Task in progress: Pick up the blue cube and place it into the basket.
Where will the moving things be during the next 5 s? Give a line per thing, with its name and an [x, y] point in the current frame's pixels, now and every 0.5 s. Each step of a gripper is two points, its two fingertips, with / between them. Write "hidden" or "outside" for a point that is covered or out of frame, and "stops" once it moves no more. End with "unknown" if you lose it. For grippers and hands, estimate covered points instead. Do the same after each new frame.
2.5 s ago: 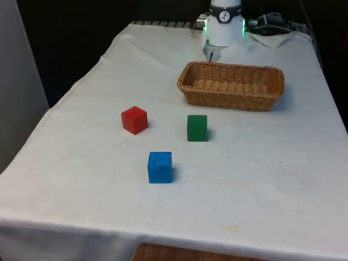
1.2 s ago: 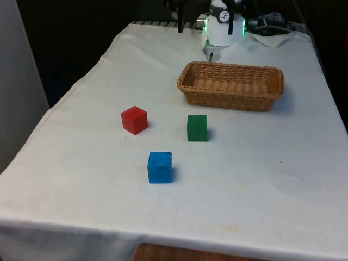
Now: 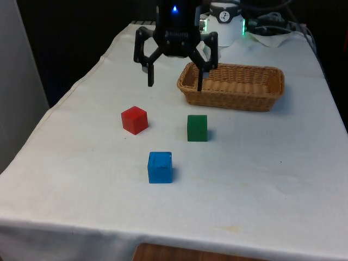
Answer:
blue cube: [160, 167] [160, 167] [160, 167] [160, 167] [160, 167] [160, 167] [159, 168] [158, 168] [158, 168] [159, 147] [161, 122]
black two-finger gripper: [151, 86]/[199, 91] [144, 104]/[193, 108] [141, 120]/[188, 122] [145, 136]/[191, 136] [146, 151]/[191, 149] [138, 161]/[181, 158] [140, 168]/[177, 165] [144, 174]/[172, 172] [144, 175]/[171, 174] [146, 155]/[173, 153] [148, 130]/[175, 128]

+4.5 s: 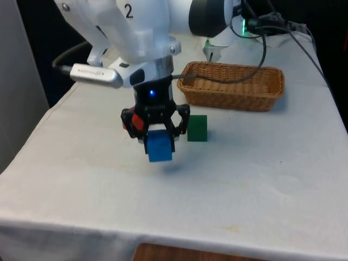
blue cube: [159, 146] [162, 120] [168, 102] [176, 88] [185, 77] [192, 68] [195, 61] [197, 57] [204, 53] [216, 57] [225, 64]
black two-finger gripper: [146, 153]/[173, 152] [148, 128]/[176, 126] [155, 110]/[181, 107] [164, 96]/[190, 93] [173, 84]/[198, 81] [180, 75]/[204, 71] [183, 68]/[207, 66] [186, 63]/[209, 61] [193, 60]/[216, 58] [205, 64]/[227, 62] [214, 70]/[235, 69]

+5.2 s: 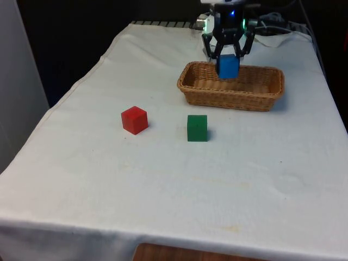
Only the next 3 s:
blue cube: [229, 66] [228, 74] [227, 80] stops
black two-finger gripper: [217, 72]/[239, 71] [217, 79]/[238, 78] [215, 85]/[238, 83] [210, 83]/[241, 82] [209, 79]/[241, 78] [209, 75]/[242, 74] [208, 74]/[243, 72]

